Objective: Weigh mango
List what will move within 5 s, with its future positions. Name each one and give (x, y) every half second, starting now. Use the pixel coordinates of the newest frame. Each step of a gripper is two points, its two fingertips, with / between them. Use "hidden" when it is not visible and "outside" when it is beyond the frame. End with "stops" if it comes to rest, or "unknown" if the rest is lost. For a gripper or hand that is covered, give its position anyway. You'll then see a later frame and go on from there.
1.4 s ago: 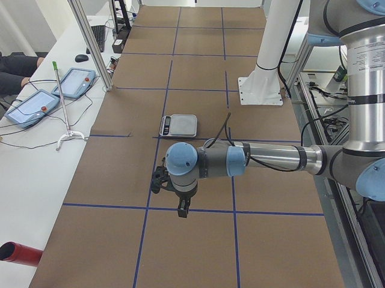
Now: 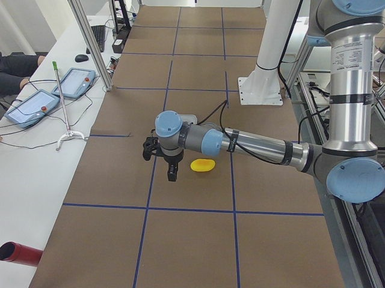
yellow mango: (203, 165) (203, 165) (203, 164) (203, 163) (202, 159) (189, 133) (182, 125) (177, 120) (179, 120) (180, 121) hidden
black robot gripper: (172, 181)/(174, 170) (185, 174)/(186, 165) (195, 169)/(196, 161) (197, 168)/(198, 160) (198, 166)/(199, 158) (185, 139)/(185, 132) (177, 131)/(178, 124) (172, 126)/(173, 119) (174, 126)/(175, 119) (171, 131)/(173, 123) (157, 145)/(159, 136)

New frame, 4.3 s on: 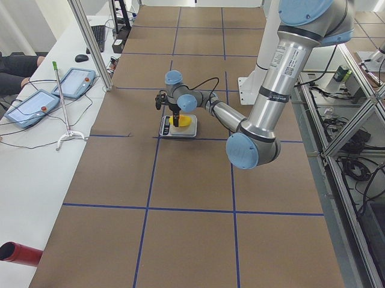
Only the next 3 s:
black robot gripper: (176, 127)/(177, 119) (161, 140)/(163, 132) (153, 157)/(155, 148) (159, 180)/(162, 170) (166, 203)/(168, 191) (170, 214)/(172, 202) (172, 213)/(174, 201)

